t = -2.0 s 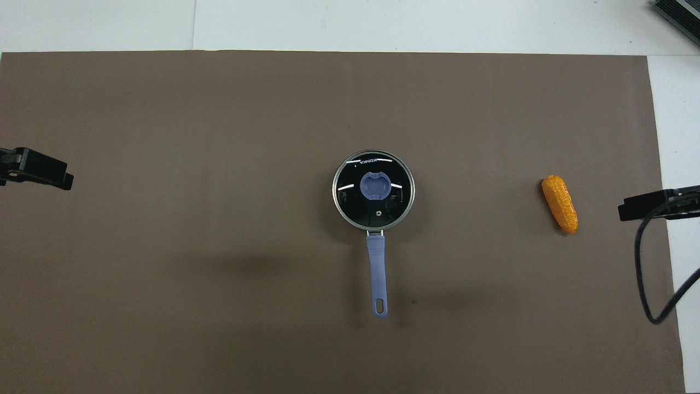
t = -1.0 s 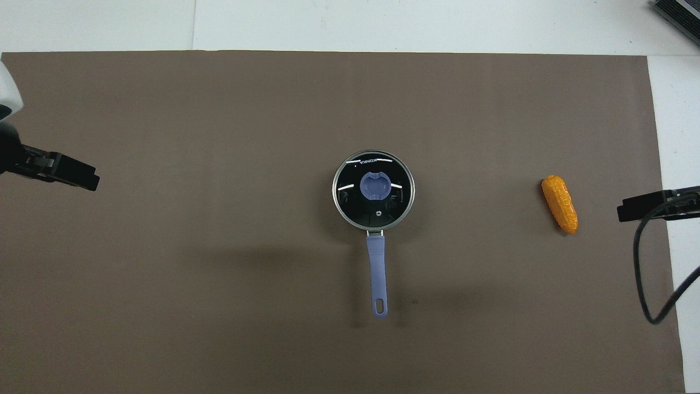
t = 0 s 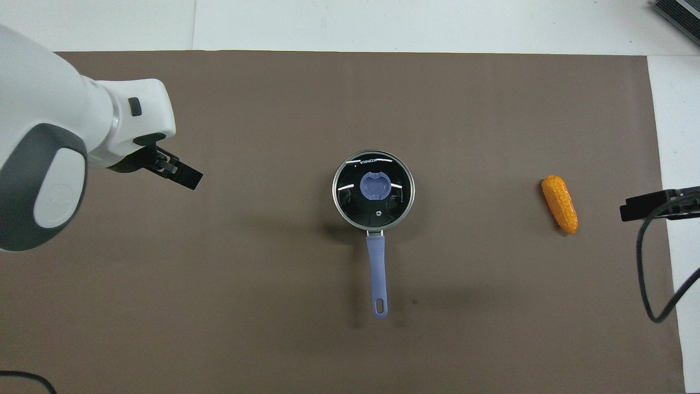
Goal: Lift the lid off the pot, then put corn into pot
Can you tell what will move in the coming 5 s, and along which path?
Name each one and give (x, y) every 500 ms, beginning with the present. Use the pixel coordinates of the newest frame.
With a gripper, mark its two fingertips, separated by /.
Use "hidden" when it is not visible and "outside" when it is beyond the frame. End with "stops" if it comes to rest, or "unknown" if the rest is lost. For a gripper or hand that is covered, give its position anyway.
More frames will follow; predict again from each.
glass lid with blue knob: (374, 190) (374, 190) (374, 190) (374, 190) (374, 190) (374, 190) (374, 190) (374, 190) (370, 183) (333, 162) (238, 131)
yellow corn cob: (560, 204) (560, 204) (560, 204) (560, 204) (561, 203) (569, 196) (574, 190) (573, 190) (573, 189) (553, 186) (468, 187)
robot's left gripper: (191, 177)/(145, 153) (258, 173)/(215, 153) (327, 183)/(285, 168) (374, 196)/(331, 183) (394, 192)/(352, 182) (397, 188)/(356, 178) (393, 190)/(352, 180) (389, 189)/(359, 182) (388, 184)/(358, 177) (343, 152)/(310, 149) (250, 127)/(217, 124)
robot's right gripper: (690, 210)/(627, 213) (627, 188)/(577, 198) (594, 168)/(560, 187) (576, 175)/(546, 194) (564, 182)/(551, 191) (573, 173)/(560, 182) (575, 169)/(562, 178) (575, 170)/(561, 178) (575, 169)/(561, 178) (565, 164)/(549, 170) (468, 155)/(450, 157)

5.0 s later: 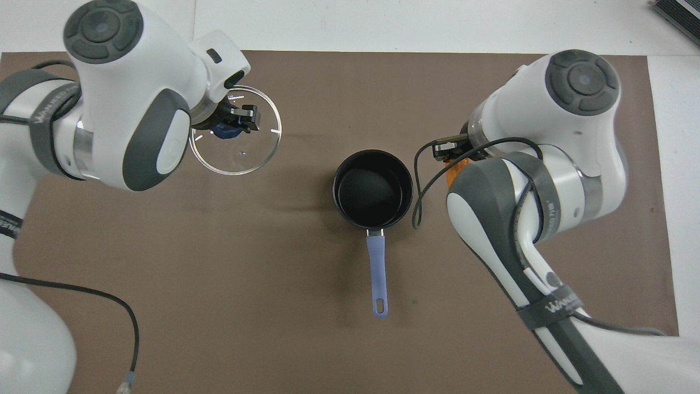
glass lid with blue knob: (235, 130) (153, 117) (101, 136) (81, 188) (91, 211) (111, 231) (130, 243) stops
yellow corn cob: (465, 187) (387, 189) (372, 192) stops
robot's left gripper: (247, 126)/(214, 123) (162, 115)/(130, 110) (103, 133)/(70, 128) (82, 183)/(48, 178) (95, 208)/(62, 203) (115, 228)/(86, 226) (136, 243)/(106, 240) (125, 216)/(83, 214) (97, 187)/(48, 185) (73, 177)/(17, 175) (58, 178)/outside
robot's right gripper: (465, 154)/(446, 156) (397, 156)/(379, 157) (383, 166)/(366, 168) (383, 173)/(366, 175) (390, 171)/(359, 174) (457, 136)/(411, 135) (563, 143)/(507, 135) (666, 186)/(597, 176) outside/(633, 192) (699, 197)/(633, 192) outside/(639, 192)

